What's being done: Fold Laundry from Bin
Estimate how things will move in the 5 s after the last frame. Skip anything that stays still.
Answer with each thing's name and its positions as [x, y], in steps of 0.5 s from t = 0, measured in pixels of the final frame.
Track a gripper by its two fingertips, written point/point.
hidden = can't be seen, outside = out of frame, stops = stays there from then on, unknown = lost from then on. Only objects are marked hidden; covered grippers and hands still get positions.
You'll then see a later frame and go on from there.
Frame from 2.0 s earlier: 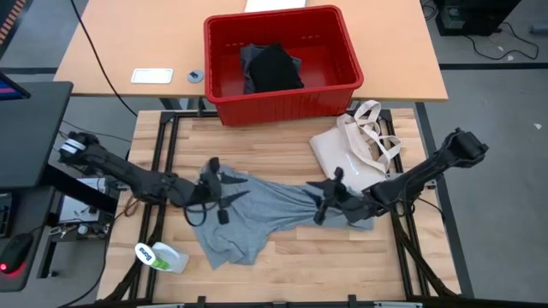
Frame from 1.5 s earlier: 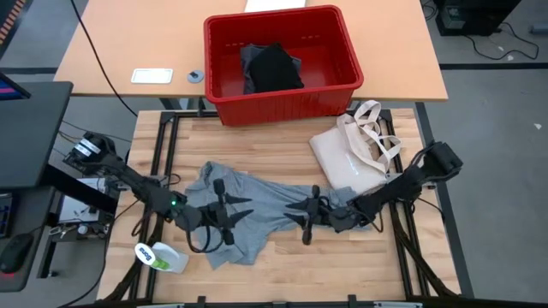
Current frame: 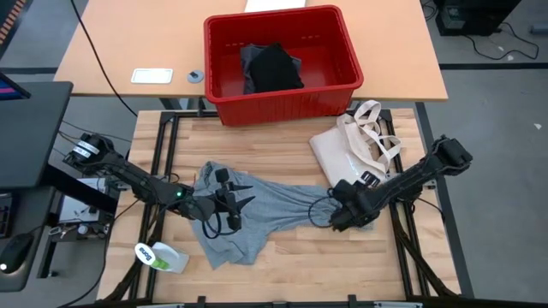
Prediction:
robot's left gripper: [253, 187]/[255, 197] [253, 187]/[255, 197] [252, 188]/[255, 197] [252, 188]/[254, 197] [251, 188]/[253, 197] [251, 188]/[253, 197] [251, 188]/[253, 197] [250, 188]/[253, 197] [263, 192]/[263, 200] [257, 186]/[259, 194] [257, 186]/[259, 194]
robot's right gripper: [348, 193]/[353, 187] [351, 196]/[358, 189] [349, 194]/[354, 190] [346, 180]/[346, 180] [377, 175]/[377, 175] [375, 178]/[383, 174] [333, 194]/[339, 186] [356, 229]/[359, 222] [366, 233]/[367, 226] [368, 229]/[369, 224] [366, 227]/[368, 221]

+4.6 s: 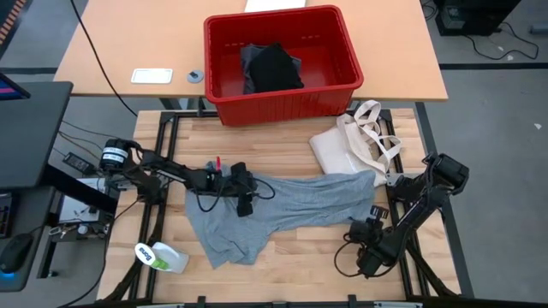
robot's left gripper: [257, 186]/[259, 194] [257, 186]/[258, 194] [247, 187]/[249, 194] [246, 187]/[248, 194] [250, 187]/[251, 195] [262, 196]/[262, 206] [256, 173]/[258, 182] [216, 176]/[222, 182] [212, 172]/[221, 177] [215, 167]/[220, 171] [202, 154]/[202, 154]
robot's right gripper: [365, 229]/[367, 224] [367, 226]/[368, 222] [382, 226]/[382, 226] [394, 233]/[395, 231] [377, 244]/[380, 235] [330, 234]/[332, 226] [309, 207]/[310, 202] [306, 184]/[307, 179] [304, 176]/[305, 171] [303, 173]/[304, 168] [304, 168]/[305, 163]

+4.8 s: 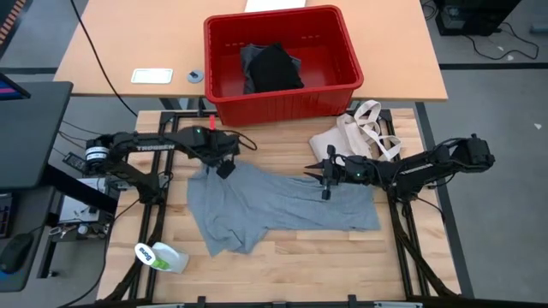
blue-gray t-shirt: [271, 204] [266, 196] [260, 190] [257, 186] stops
robot's left gripper: [214, 157]/[214, 157] [199, 150]/[199, 150] [192, 142]/[193, 143] [194, 128]/[199, 135] [194, 118]/[204, 130] [185, 159]/[191, 172] [184, 161]/[188, 170] [193, 138]/[199, 145] [185, 145]/[189, 149] [187, 152]/[189, 157] [192, 151]/[194, 155]

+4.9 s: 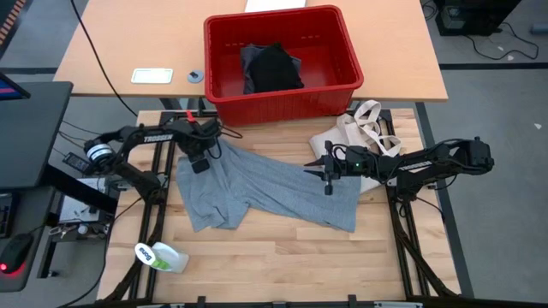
blue-gray t-shirt: [257, 186] [257, 186] [257, 186] [257, 186] [263, 186] [271, 187] stops
robot's left gripper: [193, 150]/[195, 155] [193, 148]/[193, 148] [190, 153]/[190, 154] [192, 164]/[192, 165] [194, 163]/[194, 163] [201, 163]/[201, 163] [210, 174]/[212, 176] [210, 174]/[218, 180] [208, 177]/[214, 183] [213, 182]/[213, 182] [214, 183]/[216, 184]
robot's right gripper: [304, 171]/[304, 166] [304, 174]/[304, 170] [295, 181]/[294, 177] [295, 184]/[295, 180] [309, 188]/[309, 184] [322, 184]/[322, 182] [305, 192]/[305, 190] [304, 202]/[304, 200] [305, 206]/[305, 204] stops

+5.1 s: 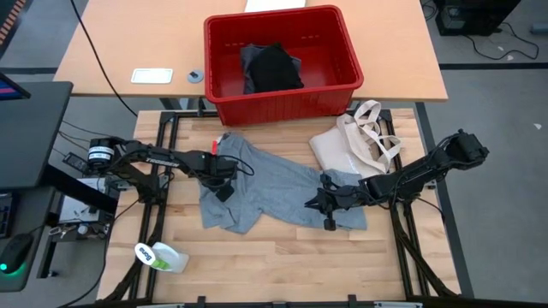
blue-gray t-shirt: [271, 187] [271, 187] [271, 187] [266, 187] [261, 187] stops
robot's left gripper: [214, 182]/[217, 185] [215, 180]/[217, 183] [216, 178]/[216, 178] [190, 173]/[190, 174] [183, 181]/[184, 182] [182, 180]/[188, 187] [193, 170]/[202, 182] [201, 224]/[208, 236] [201, 223]/[207, 232] [201, 217]/[206, 223] [204, 219]/[204, 219]

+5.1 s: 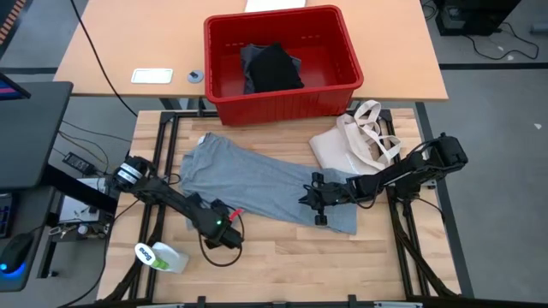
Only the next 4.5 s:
blue-gray t-shirt: [259, 187] [259, 187] [259, 187] [259, 187] [259, 187] [261, 187] [263, 187] [281, 192] stops
robot's left gripper: [200, 218]/[200, 218] [189, 217]/[189, 217] [183, 224]/[183, 224] [182, 217]/[185, 228] [189, 212]/[191, 224] [192, 222]/[194, 234] [185, 221]/[187, 234] [217, 212]/[218, 225] [222, 186]/[222, 198] [219, 186]/[221, 197]
robot's right gripper: [299, 202]/[299, 200] [299, 202]/[299, 200] [299, 202]/[298, 200] [299, 202]/[299, 200] [299, 204]/[299, 203] [311, 196]/[311, 194] [318, 198]/[318, 197] [333, 207]/[333, 207] [361, 222]/[362, 218] [367, 234]/[367, 230]

